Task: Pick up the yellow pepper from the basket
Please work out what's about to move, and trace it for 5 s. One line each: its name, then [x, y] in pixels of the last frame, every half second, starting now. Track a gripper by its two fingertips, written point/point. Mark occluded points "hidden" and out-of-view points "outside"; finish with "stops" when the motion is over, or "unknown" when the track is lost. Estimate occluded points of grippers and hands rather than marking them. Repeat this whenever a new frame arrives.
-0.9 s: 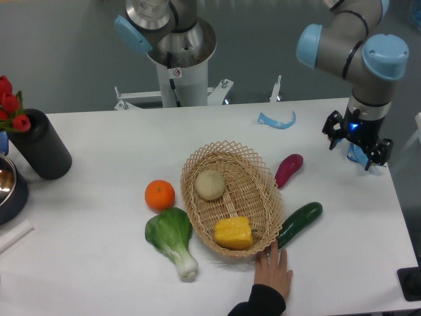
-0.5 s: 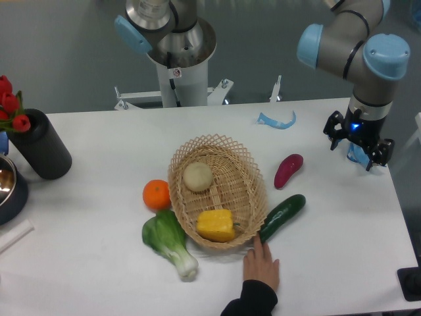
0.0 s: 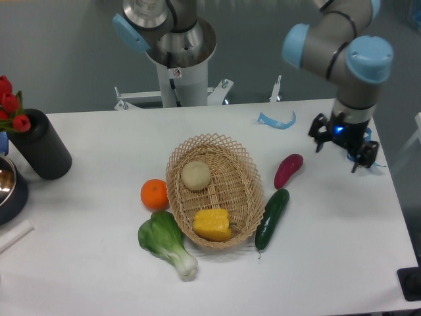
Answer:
yellow pepper: [212, 224] [212, 224] [212, 224] [212, 224] [212, 224] [212, 224] [211, 225] [210, 225] [211, 226] [214, 225] [233, 210]
gripper: [355, 168]/[321, 149] [312, 188]/[280, 169] [284, 216]/[254, 193] [248, 231]/[227, 204] [224, 231]/[206, 202] [224, 233]/[207, 204] [224, 234]/[206, 205] [226, 236]/[208, 207] [228, 233]/[213, 209] [228, 232]/[216, 213] [246, 214]/[231, 196]

